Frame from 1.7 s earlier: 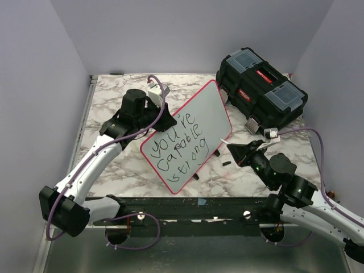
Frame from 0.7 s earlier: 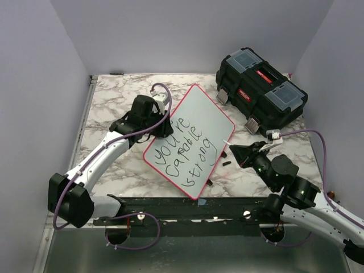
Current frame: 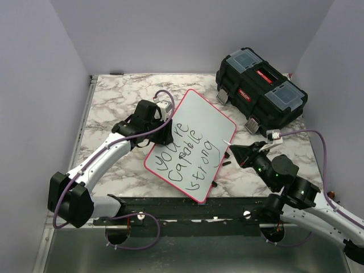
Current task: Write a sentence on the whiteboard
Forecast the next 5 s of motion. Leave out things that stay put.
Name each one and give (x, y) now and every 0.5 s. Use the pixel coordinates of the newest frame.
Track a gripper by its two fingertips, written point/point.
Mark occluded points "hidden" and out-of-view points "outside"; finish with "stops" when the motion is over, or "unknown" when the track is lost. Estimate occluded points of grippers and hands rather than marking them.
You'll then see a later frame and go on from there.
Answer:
white marker pen: (234, 148) (234, 148) (239, 138) (244, 119) (269, 106) (281, 102) (284, 101) (281, 102) (280, 102) stops
robot's left gripper: (165, 137)/(173, 140) (162, 135)/(172, 139) (157, 126)/(168, 132) (188, 136)/(196, 147) (221, 155)/(226, 165) (229, 160)/(233, 168) (227, 161)/(230, 168) (226, 160)/(229, 167) (226, 159)/(228, 165) (226, 161)/(227, 164) (226, 165)/(228, 172)
robot's right gripper: (231, 145)/(233, 145) (231, 145)/(232, 145) (236, 137)/(237, 137) (237, 114)/(239, 114) (284, 97)/(285, 97) (288, 97)/(290, 97) (282, 98)/(283, 98) (280, 99)/(281, 99) (279, 99)/(280, 99) stops

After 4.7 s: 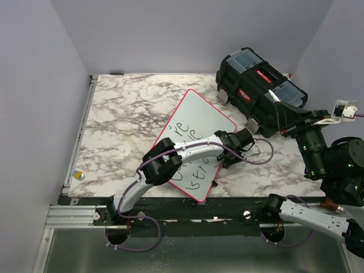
white marker pen: (279, 103) (279, 104) (280, 106) (280, 107) (275, 108) (254, 114) (226, 130) (208, 144) (201, 147) (199, 146) (196, 146)
robot's left gripper: (227, 165)/(227, 167) (225, 165)/(228, 173) (226, 170)/(226, 170) (229, 170)/(229, 170) (221, 164)/(221, 165) (190, 148)/(190, 148) (182, 143)/(182, 143) (177, 141)/(177, 142) (179, 145)/(179, 146) stops
robot's right gripper: (277, 101)/(279, 100) (276, 101)/(278, 101) (276, 102)/(277, 102) (277, 105)/(279, 105) (276, 106)/(278, 106) (252, 111)/(253, 111) (218, 131)/(219, 130) (203, 145)/(204, 144) (199, 146)/(200, 145) (196, 145)/(197, 144) (195, 146)/(195, 145)

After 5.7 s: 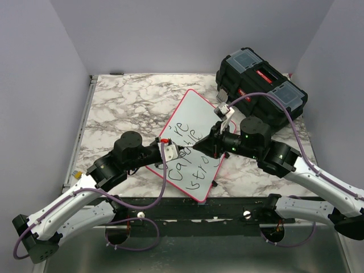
white marker pen: (195, 146) (195, 147) (193, 148) (191, 150) (190, 152) (189, 154) (187, 153) (185, 155) (185, 159) (185, 158) (192, 151)
robot's left gripper: (180, 148)/(180, 149) (179, 148)/(180, 149) (179, 149)/(179, 150) (178, 152)/(178, 153) (177, 155)/(177, 156) (178, 160)/(178, 160) (173, 156)/(173, 157) (172, 160)/(172, 161) (174, 165)/(174, 165) (174, 162)/(175, 164) (180, 146)/(183, 164)
robot's right gripper: (194, 146)/(195, 145) (193, 147)/(194, 146) (190, 148)/(191, 147) (185, 151)/(186, 150) (183, 154)/(184, 153) (183, 158)/(184, 157) (179, 155)/(180, 154) (177, 159)/(178, 158) (179, 163)/(179, 162) (180, 161)/(180, 160) (183, 152)/(184, 151)

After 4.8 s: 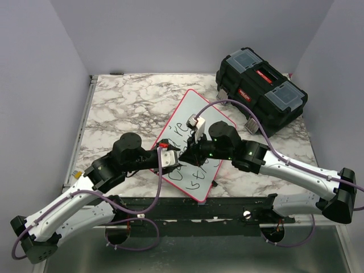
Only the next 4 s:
white marker pen: (185, 156) (202, 142) (237, 149) (239, 166) (241, 170) stops
black marker cap: hidden (193, 138) (232, 140) hidden hidden hidden (244, 160) stops
robot's left gripper: (180, 151)/(182, 164) (175, 136)/(183, 161) (161, 122)/(177, 142) (152, 117)/(172, 132) (145, 114)/(167, 127) (141, 114)/(164, 125) (123, 111)/(148, 116) (101, 111)/(127, 109) (102, 111)/(128, 109)
robot's right gripper: (180, 158)/(181, 157) (200, 139)/(201, 138) (235, 144)/(236, 144) (246, 154)/(248, 155) (244, 153)/(251, 157) (238, 145)/(257, 155) (226, 127)/(247, 133) (221, 118)/(242, 121) (220, 117)/(240, 119)

